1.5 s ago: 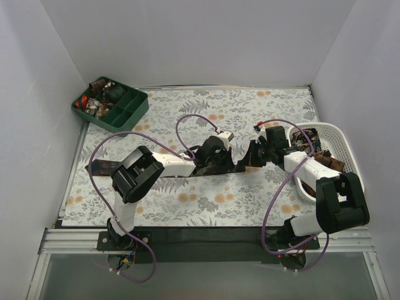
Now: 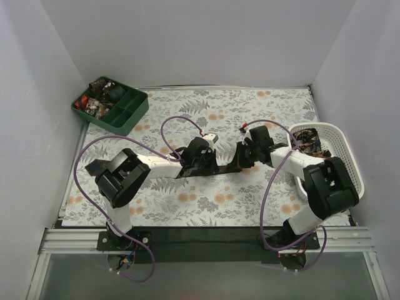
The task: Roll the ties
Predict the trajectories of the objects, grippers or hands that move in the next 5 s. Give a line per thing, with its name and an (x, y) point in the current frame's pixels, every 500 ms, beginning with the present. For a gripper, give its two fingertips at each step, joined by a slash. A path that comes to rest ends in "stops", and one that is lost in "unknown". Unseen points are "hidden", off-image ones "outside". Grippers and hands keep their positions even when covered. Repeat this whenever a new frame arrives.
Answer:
robot's left gripper: (218, 169)/(220, 170) (219, 169)/(221, 170) (220, 165)/(222, 166) (220, 164)/(223, 164) stops
robot's right gripper: (229, 166)/(230, 166) (224, 166)/(229, 167) (220, 163)/(229, 165) (221, 163)/(227, 165) (222, 164)/(227, 166) (222, 163)/(227, 166) (222, 163)/(226, 165) (222, 163)/(225, 165) (226, 154)/(232, 157) (235, 160)/(243, 162) (232, 163)/(239, 164)

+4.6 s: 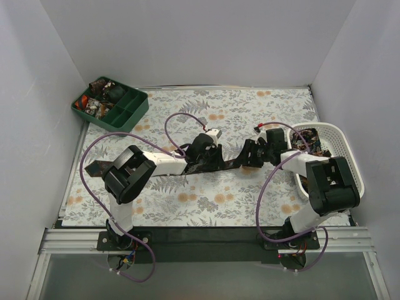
dark patterned necktie: (160, 169) (161, 168) (162, 167) (168, 166) (174, 164) (174, 164) (174, 164) (174, 164) (174, 165) (173, 169) (173, 172)
robot's left gripper: (221, 163)/(225, 164) (221, 162)/(225, 163) (221, 162)/(225, 163) (218, 161)/(225, 163) (198, 153)/(207, 155) (188, 163)/(197, 164) (186, 164)/(194, 165) (185, 162)/(192, 164) (186, 159)/(193, 161) (187, 167)/(192, 168) (186, 168)/(192, 169)
robot's right gripper: (234, 162)/(242, 163) (232, 162)/(238, 163) (231, 162)/(236, 163) (235, 163)/(236, 163) (256, 151)/(257, 151) (256, 148)/(258, 148) (242, 154)/(243, 153) (238, 153)/(239, 152) (238, 154)/(239, 152) (236, 150)/(237, 149) (233, 154)/(236, 152)

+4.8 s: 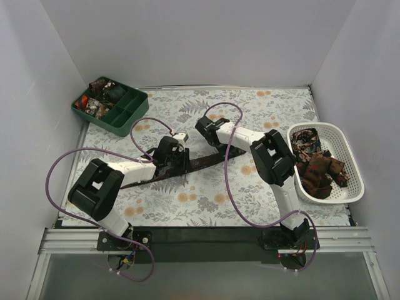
robot's left gripper: (186, 168)/(192, 169) (186, 169)/(191, 170) (185, 169)/(190, 170) (181, 169)/(190, 171) (199, 138)/(215, 149) (224, 142)/(232, 159) (229, 145)/(235, 161) (234, 147)/(237, 155) (233, 150)/(236, 160) (223, 132)/(233, 144) (227, 145)/(231, 148)
robot's right gripper: (235, 153)/(236, 152) (230, 155)/(235, 152) (222, 156)/(230, 151) (240, 139)/(254, 137) (238, 143)/(252, 145) (247, 144)/(265, 151) (247, 150)/(265, 158) (245, 152)/(262, 159) (242, 153)/(257, 159) (242, 146)/(254, 153) (239, 144)/(249, 149)

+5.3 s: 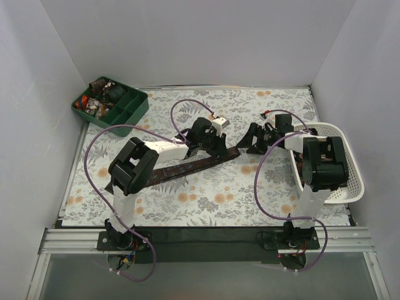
dark patterned necktie: (172, 172) (172, 172) (173, 172) (178, 169) (182, 167) (179, 168) stops
robot's left gripper: (226, 152)/(229, 154) (225, 155)/(227, 157) (224, 155)/(227, 157) (203, 155)/(212, 159) (183, 169)/(192, 172) (177, 173)/(186, 175) (176, 174)/(185, 176) (179, 165)/(189, 167) (206, 147)/(216, 149) (219, 152)/(224, 153) (216, 153)/(220, 153)
robot's right gripper: (236, 146)/(246, 151) (231, 150)/(236, 152) (230, 154)/(231, 154) (240, 146)/(242, 146) (244, 139)/(246, 138) (234, 148)/(235, 147) (225, 155)/(230, 149) (213, 157)/(224, 148) (233, 133)/(247, 129) (229, 141)/(240, 141) (225, 147)/(232, 148)

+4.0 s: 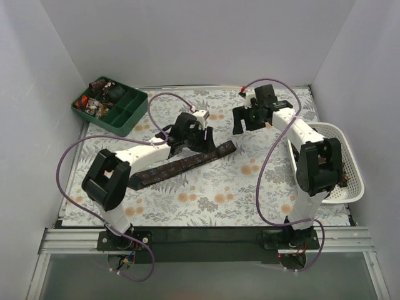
dark patterned necktie: (178, 168) (178, 168) (178, 168) (179, 168) (182, 167) (187, 170) (195, 168) (192, 170) (189, 171) stops
robot's left gripper: (206, 146)/(216, 149) (219, 152)/(224, 153) (216, 153)/(220, 153) (216, 153)/(220, 154) (190, 153)/(198, 155) (184, 166)/(192, 168) (178, 169)/(186, 171) (172, 176)/(180, 178) (171, 177)/(179, 179) (177, 168)/(186, 169) (206, 147)/(215, 148)
robot's right gripper: (233, 133)/(247, 129) (229, 141)/(240, 141) (225, 147)/(232, 148) (223, 148)/(225, 148) (225, 147)/(227, 147) (229, 147)/(231, 148) (237, 141)/(240, 139) (231, 147)/(234, 145) (220, 157)/(224, 152) (207, 161)/(219, 150) (227, 131)/(244, 125)

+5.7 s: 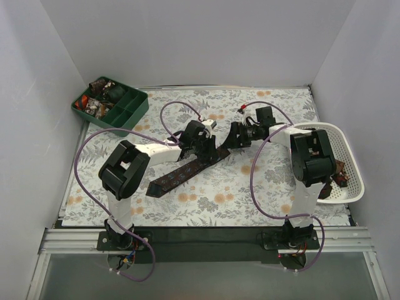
dark patterned necktie: (188, 171) (191, 168) (194, 165) (197, 159) (199, 156) (199, 156) (199, 157) (196, 164) (194, 168) stops
robot's left gripper: (214, 156)/(217, 157) (211, 156)/(215, 157) (193, 157)/(202, 159) (174, 172)/(183, 174) (171, 174)/(179, 177) (172, 159)/(175, 160) (173, 167)/(175, 168) (173, 180)/(175, 180) (172, 182)/(174, 182) (171, 183)/(174, 183) (168, 178)/(174, 179)
robot's right gripper: (221, 147)/(230, 147) (216, 154)/(218, 154) (227, 145)/(229, 145) (235, 139)/(237, 137) (233, 141)/(235, 140) (233, 142)/(234, 140) (233, 142)/(235, 141) (229, 145)/(231, 143) (220, 153)/(221, 151) (207, 161)/(213, 153) (195, 158)/(207, 150)

